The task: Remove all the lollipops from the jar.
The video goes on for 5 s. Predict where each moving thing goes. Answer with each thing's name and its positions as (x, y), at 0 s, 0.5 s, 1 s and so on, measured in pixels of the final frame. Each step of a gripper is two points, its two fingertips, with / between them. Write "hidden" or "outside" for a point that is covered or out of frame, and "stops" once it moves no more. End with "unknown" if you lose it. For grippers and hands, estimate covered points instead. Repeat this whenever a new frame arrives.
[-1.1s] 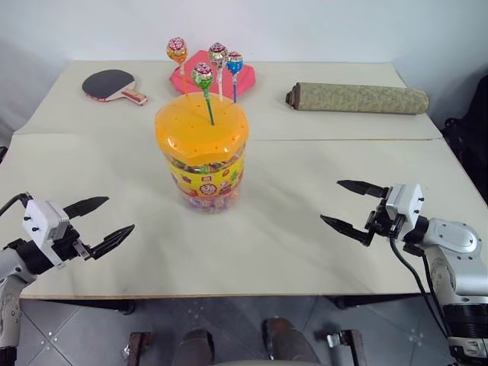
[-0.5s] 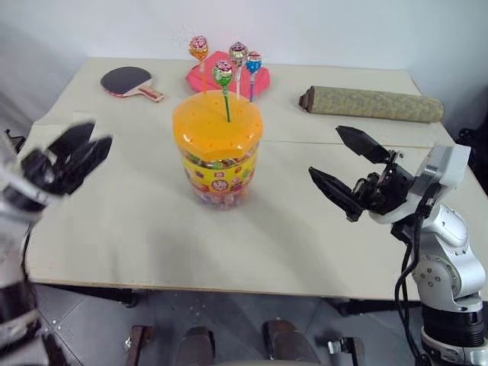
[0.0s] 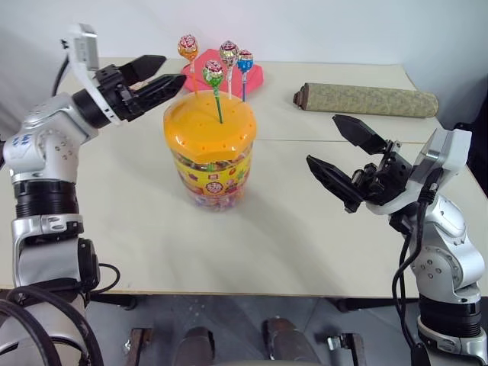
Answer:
orange lollipop: (191, 63) (172, 39) (134, 56) (68, 225) (80, 244) (85, 225) (86, 218) (85, 219) (92, 216) (90, 217) (94, 215)
green lollipop: (217, 90) (215, 88) (214, 86) (219, 86) (228, 86) (220, 87) (206, 86) (219, 85) (307, 75) (361, 198) (339, 194)
blue lollipop: (245, 74) (244, 72) (244, 71) (248, 72) (258, 73) (251, 71) (238, 70) (235, 71) (246, 69) (237, 69) (241, 68)
silver lollipop with white stick: (230, 68) (228, 65) (227, 64) (232, 65) (243, 66) (235, 64) (221, 63) (218, 63) (228, 63) stops
left gripper: (166, 57)/(186, 76) (165, 29)/(177, 40) (138, 45)/(142, 47) (74, 227)/(78, 228) (85, 224)/(93, 231) (86, 142)/(103, 168) (86, 114)/(98, 140) (109, 121)/(113, 152) (138, 135)/(136, 174) (149, 162)/(143, 206) (123, 136)/(124, 172)
right gripper: (332, 116)/(307, 156) (326, 116)/(301, 157) (313, 129)/(294, 173) (286, 181)/(284, 230) (285, 165)/(278, 212) (264, 106)/(250, 154) (226, 92)/(207, 124) (217, 104)/(212, 115) (297, 98)/(295, 104) (366, 199)/(364, 205) (305, 132)/(295, 146)

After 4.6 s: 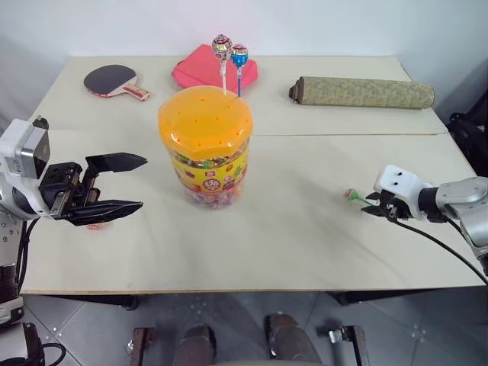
green lollipop: (362, 200) (334, 193) (314, 188) (309, 188) (312, 188) (315, 187) (317, 187) (317, 187) (313, 185) (309, 184) (308, 184)
blue lollipop: (239, 69) (242, 68) (238, 67) (231, 64) (280, 92) (356, 169) (366, 201) (366, 203) (363, 201) (359, 199) (359, 199)
silver lollipop with white stick: (223, 63) (225, 62) (220, 61) (211, 61) (214, 62) (219, 62) (226, 61) (227, 60) (219, 59) (212, 58) (223, 35)
left gripper: (147, 161)/(143, 204) (117, 130)/(120, 164) (98, 108)/(105, 135) (100, 94)/(105, 120) (126, 112)/(127, 143) (164, 163)/(161, 205) (125, 155)/(128, 185) (100, 140)/(106, 161) (104, 134)/(108, 157) (107, 127)/(110, 151) (112, 117)/(113, 143)
right gripper: (365, 197)/(361, 209) (290, 116)/(279, 130) (241, 68)/(226, 83) (232, 67)/(222, 76) (277, 95)/(274, 98) (355, 167)/(352, 175) (300, 126)/(294, 140) (250, 79)/(241, 94) (235, 74)/(225, 88) (220, 72)/(211, 83) (225, 46)/(220, 52)

